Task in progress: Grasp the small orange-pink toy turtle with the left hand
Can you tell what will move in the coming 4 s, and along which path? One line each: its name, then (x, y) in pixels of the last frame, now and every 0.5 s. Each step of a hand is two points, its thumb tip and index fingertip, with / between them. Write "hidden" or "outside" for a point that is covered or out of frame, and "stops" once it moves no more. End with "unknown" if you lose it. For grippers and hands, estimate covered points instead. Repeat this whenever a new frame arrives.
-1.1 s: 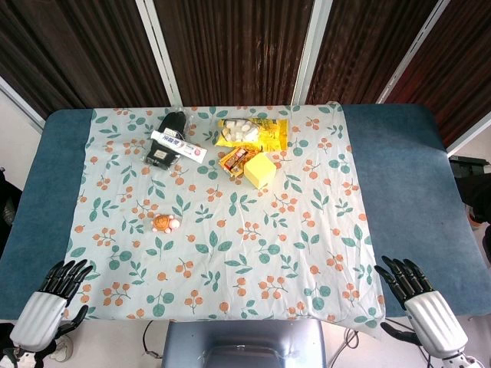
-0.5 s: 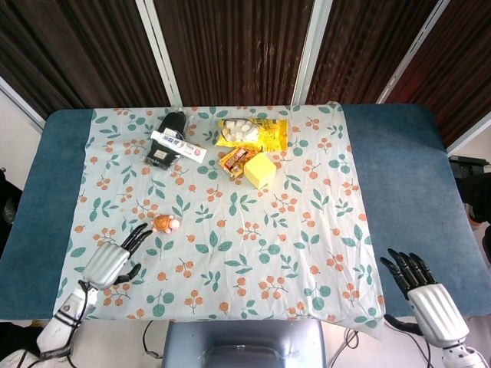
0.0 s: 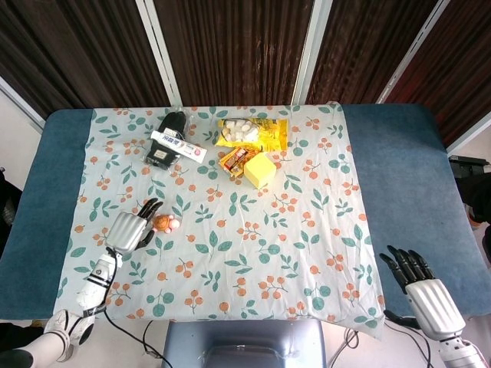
left hand: (153, 232)/(162, 202) (156, 228)/(162, 212) (156, 228)/(161, 216) (156, 230)/(163, 213) (158, 234)/(170, 208) (167, 234)/(178, 213) (171, 229)/(180, 215) (170, 230)/(173, 219) (171, 237)/(182, 213)

